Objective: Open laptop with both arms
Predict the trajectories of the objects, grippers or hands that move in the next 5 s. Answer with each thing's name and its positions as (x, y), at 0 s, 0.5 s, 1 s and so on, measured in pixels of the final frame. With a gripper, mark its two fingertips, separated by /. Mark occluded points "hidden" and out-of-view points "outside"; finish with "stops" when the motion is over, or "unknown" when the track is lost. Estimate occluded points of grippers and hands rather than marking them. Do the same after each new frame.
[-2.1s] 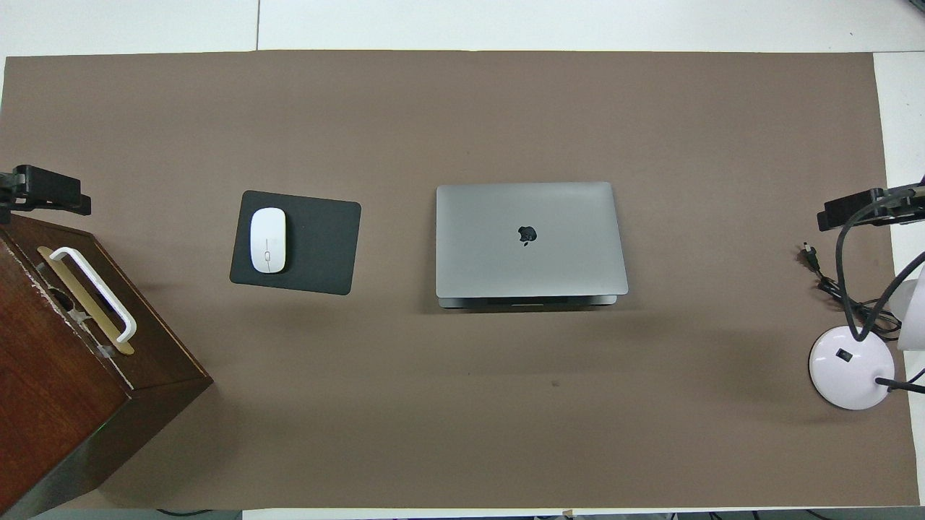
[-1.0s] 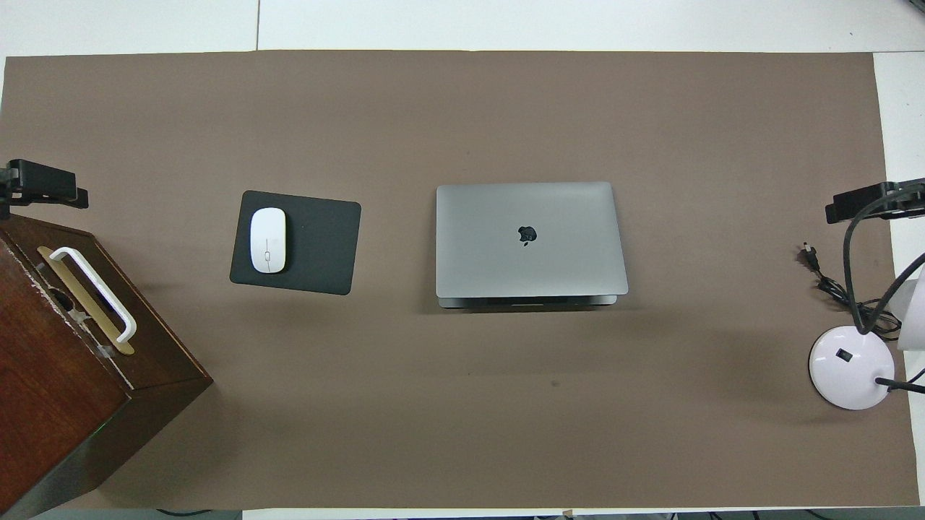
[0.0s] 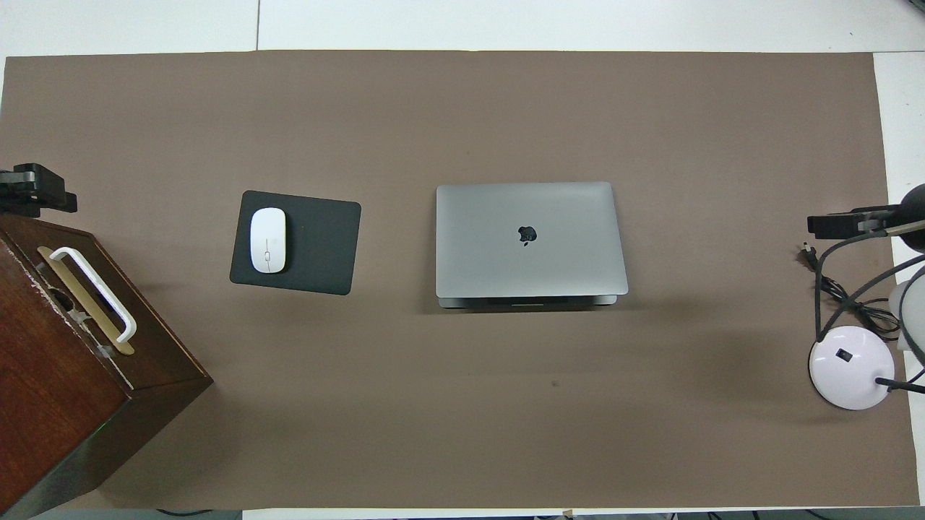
robot's left gripper: (60, 207)/(53, 208) (96, 201)/(95, 201) (178, 215)/(177, 215) (248, 243)/(248, 243) (317, 271)/(317, 271) (356, 288)/(356, 288) (391, 301)/(391, 301) (396, 300)/(396, 300) (419, 308)/(418, 308) (434, 307)/(434, 307) (445, 299)/(445, 299)
robot's right gripper: (845, 219)/(785, 226) (767, 243)/(716, 243) (717, 249)/(671, 238) (667, 265)/(629, 240) (617, 281)/(584, 249) (589, 290)/(555, 261) (596, 299)/(562, 271) (600, 304)/(566, 276) (604, 311)/(570, 284) (603, 319)/(568, 293) (609, 323)/(574, 298)

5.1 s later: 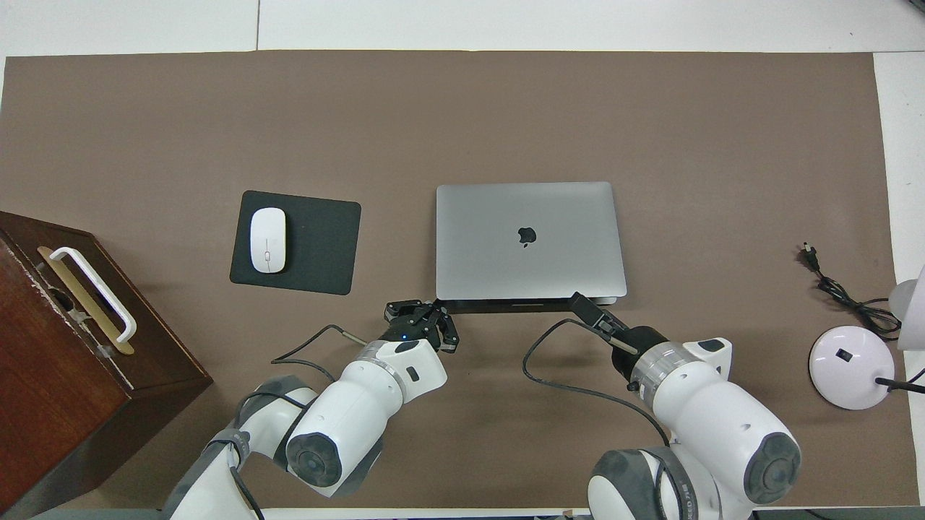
robot's right gripper: (609, 323)/(574, 298) (609, 324)/(574, 299) (608, 323)/(573, 298) (602, 313)/(567, 288) (594, 299)/(559, 273) (592, 300)/(556, 274) (580, 300)/(543, 275) (573, 310)/(536, 286) (583, 303)/(547, 278) (582, 294)/(546, 268) (581, 280)/(544, 253)

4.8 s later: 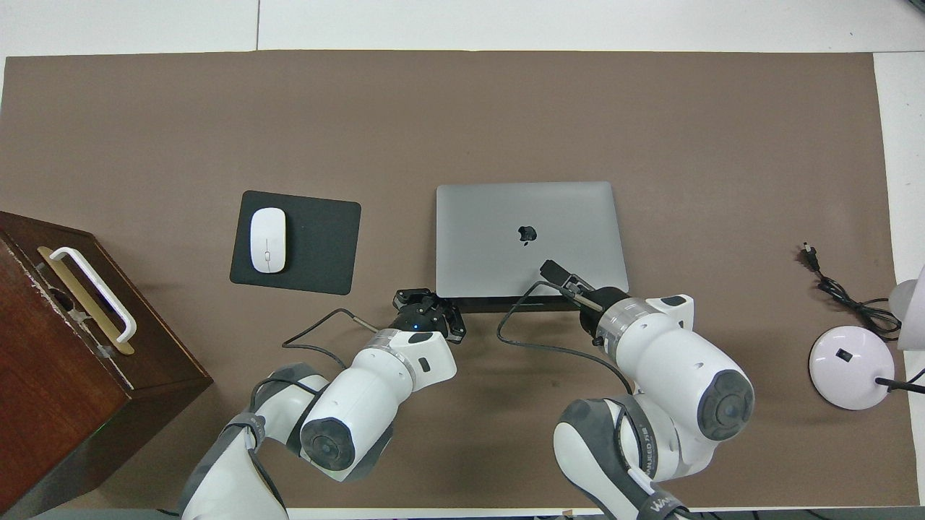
silver laptop: (530, 246) (530, 246) (530, 246) (530, 244) (530, 244) (528, 244) (529, 232) (530, 224) stops
robot's right gripper: (580, 288)/(545, 262) (577, 276)/(540, 249) (566, 262)/(529, 235) (562, 245)/(524, 216) (566, 223)/(526, 194) (591, 188)/(548, 159) (610, 165)/(560, 142) (626, 149)/(573, 130) (638, 137)/(584, 121) (644, 133)/(590, 118) (704, 128)/(645, 121)

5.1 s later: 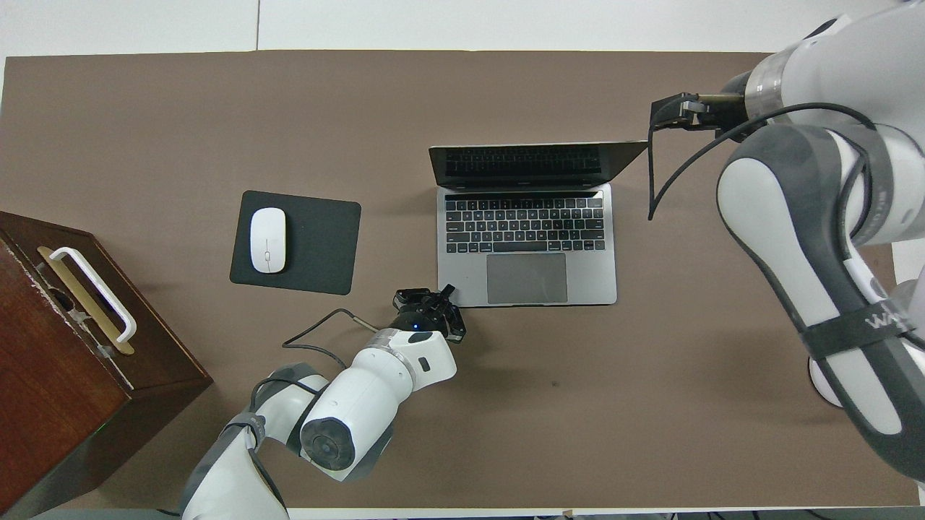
robot's left gripper: (452, 288)/(452, 288) (455, 279)/(455, 279) (458, 272)/(457, 271) (424, 277)/(424, 277) (390, 265)/(360, 263) (352, 266)/(289, 265) (285, 263)/(218, 268) (137, 240)/(63, 248) (79, 252)/(3, 261) (44, 249)/outside (83, 244)/(8, 255)
robot's right gripper: (715, 129)/(654, 123) (802, 144)/(733, 154) (917, 153)/(843, 169) (910, 185)/(837, 193) (900, 189)/(826, 192) (891, 192)/(818, 187) (880, 190)/(806, 187) (854, 187)/(780, 188) stops

